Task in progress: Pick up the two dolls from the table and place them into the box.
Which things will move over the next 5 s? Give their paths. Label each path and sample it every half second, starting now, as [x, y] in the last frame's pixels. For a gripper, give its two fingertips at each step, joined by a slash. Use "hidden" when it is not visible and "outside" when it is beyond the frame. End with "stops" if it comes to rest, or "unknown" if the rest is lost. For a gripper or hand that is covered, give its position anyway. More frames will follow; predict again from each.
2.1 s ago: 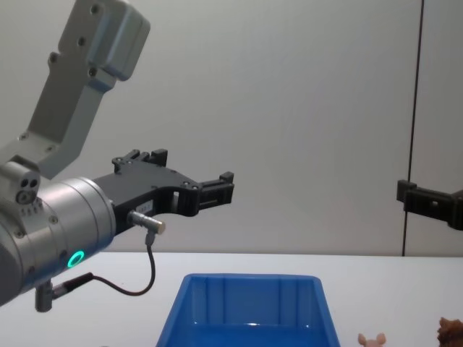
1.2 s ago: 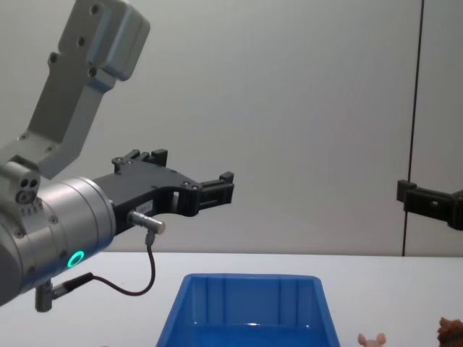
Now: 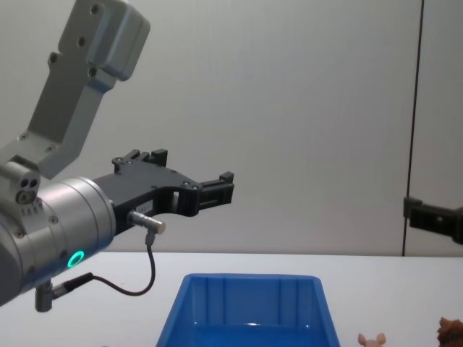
brown toy lion: [453, 337] [453, 337] [453, 337] [453, 337] [452, 337] [454, 330] [416, 325] [352, 324] [288, 323] [228, 340] [224, 340]
robot's right gripper: [405, 212]/outside [424, 265]/outside [447, 324]/outside outside outside outside [440, 320]/outside [382, 271]/[404, 265] [307, 258]/[329, 251] [235, 276]/[281, 258] [255, 283]/[311, 262]

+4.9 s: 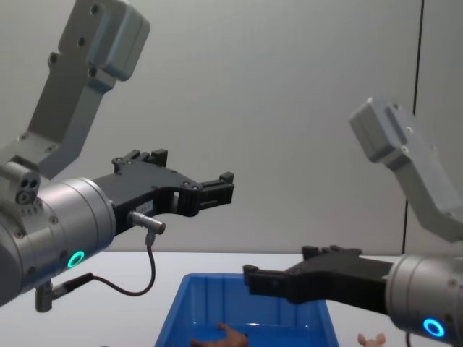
pink toy pig: [373, 343] [373, 343] [373, 343] [373, 343] [373, 342] [373, 332] [374, 323] [357, 292] [290, 284] hidden hidden
robot's right gripper: [246, 281]/[302, 260] [306, 290]/[367, 271] [370, 318]/[435, 299] outside/[447, 330] outside outside outside [349, 310]/[374, 301] [284, 281]/[308, 272] [228, 305]/[277, 287] [260, 295]/[321, 274]

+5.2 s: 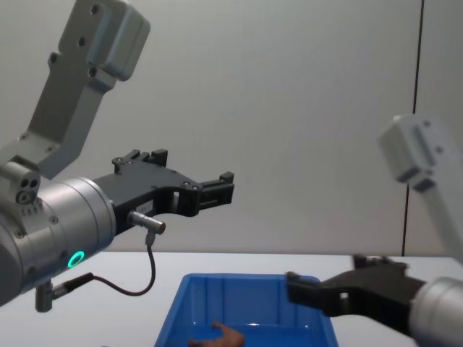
robot's left gripper: [162, 158]/[223, 179] [162, 158]/[223, 179] [156, 162]/[219, 181] [121, 192]/[185, 203] [82, 242]/[147, 247] [63, 295]/[129, 299] [61, 331]/[126, 336] outside outside outside outside
robot's right gripper: [293, 287]/[355, 268] [363, 281]/[430, 266] [387, 281]/[456, 266] [394, 281]/outside stops

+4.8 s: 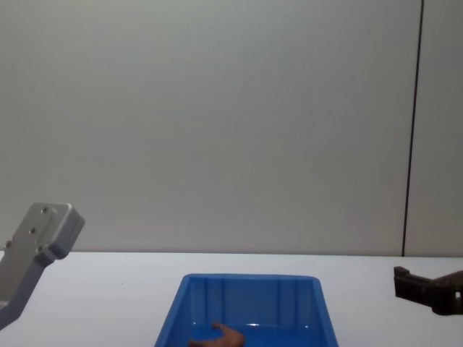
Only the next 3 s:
round blue toy: hidden [109, 345] [117, 292] hidden hidden hidden hidden
robot's left gripper: outside [106, 346]/outside [117, 275]/[128, 277] [160, 226]/[170, 228] [204, 205]/[237, 211] [232, 194]/[282, 200] [243, 190]/[293, 195]

